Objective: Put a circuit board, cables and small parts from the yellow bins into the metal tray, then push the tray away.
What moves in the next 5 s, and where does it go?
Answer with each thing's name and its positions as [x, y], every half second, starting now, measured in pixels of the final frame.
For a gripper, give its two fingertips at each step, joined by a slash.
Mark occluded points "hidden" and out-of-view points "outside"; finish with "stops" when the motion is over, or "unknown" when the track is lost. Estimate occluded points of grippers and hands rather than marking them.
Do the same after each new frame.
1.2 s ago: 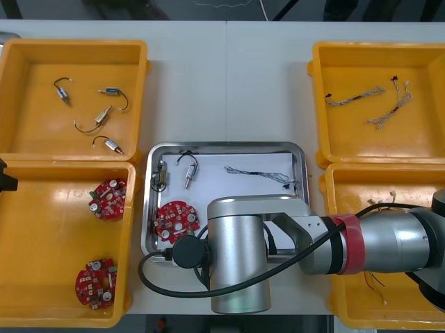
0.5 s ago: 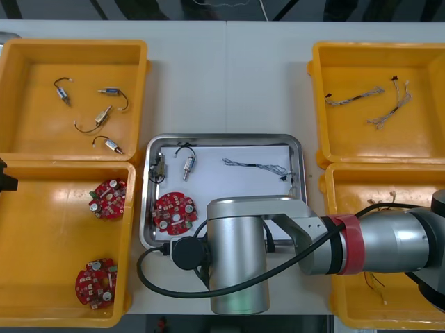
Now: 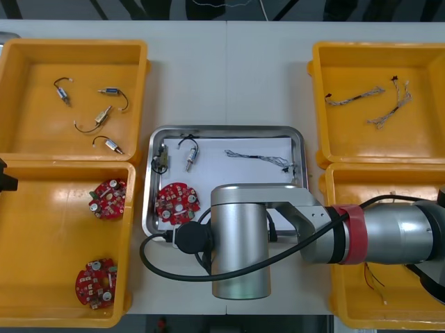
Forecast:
metal tray: [225, 182] [229, 160] [228, 138] [225, 118] [224, 99] [225, 84] [226, 78] [227, 73] stops
right gripper: [229, 246]/[236, 246] [227, 221]/[234, 221] [223, 196]/[230, 196] [221, 174]/[227, 174] [220, 154]/[227, 154] [222, 138]/[229, 138] [225, 132]/[232, 132] [227, 127]/[234, 127] [235, 136]/[241, 136] [244, 148]/[250, 149] [266, 150]/[270, 153]

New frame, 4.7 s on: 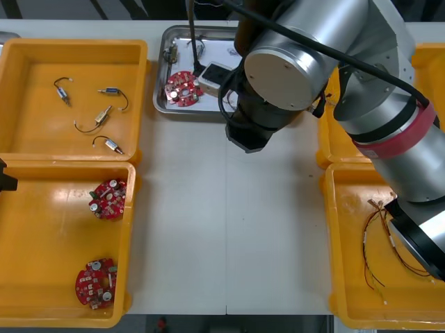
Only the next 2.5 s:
right gripper: [245, 149]/[252, 151] [280, 150]/[283, 155] [364, 147]/[365, 157] [390, 158]/[391, 167] [416, 168]/[417, 178] [432, 175]/[432, 185]

